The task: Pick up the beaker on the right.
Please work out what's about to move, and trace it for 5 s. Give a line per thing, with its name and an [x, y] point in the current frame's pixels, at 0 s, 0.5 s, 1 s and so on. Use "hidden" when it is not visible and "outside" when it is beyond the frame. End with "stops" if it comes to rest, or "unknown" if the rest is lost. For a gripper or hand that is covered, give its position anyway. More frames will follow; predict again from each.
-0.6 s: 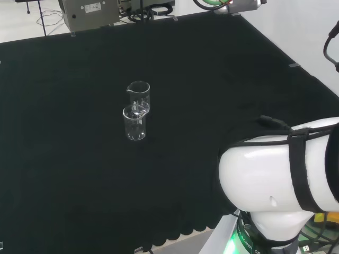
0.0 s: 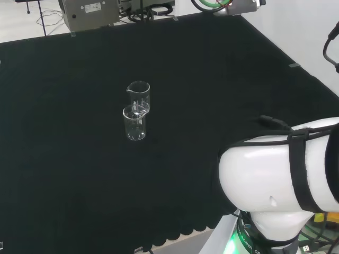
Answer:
robot's hand: outside outside outside [175, 25] [178, 45] [174, 54] [158, 76] [151, 82] [148, 87] [145, 88] [138, 91]

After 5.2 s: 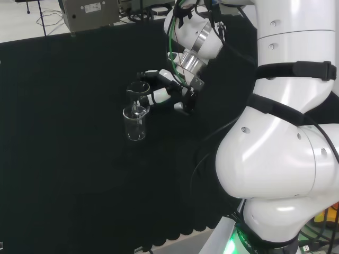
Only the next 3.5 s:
clear glass beaker: [139, 97] [139, 97] [139, 97] [139, 97] [139, 97] [140, 96] [142, 91] [147, 74]
robot's hand: [136, 90] [134, 92] [132, 90] [131, 93] [131, 93] [132, 96] [134, 91] [140, 72]

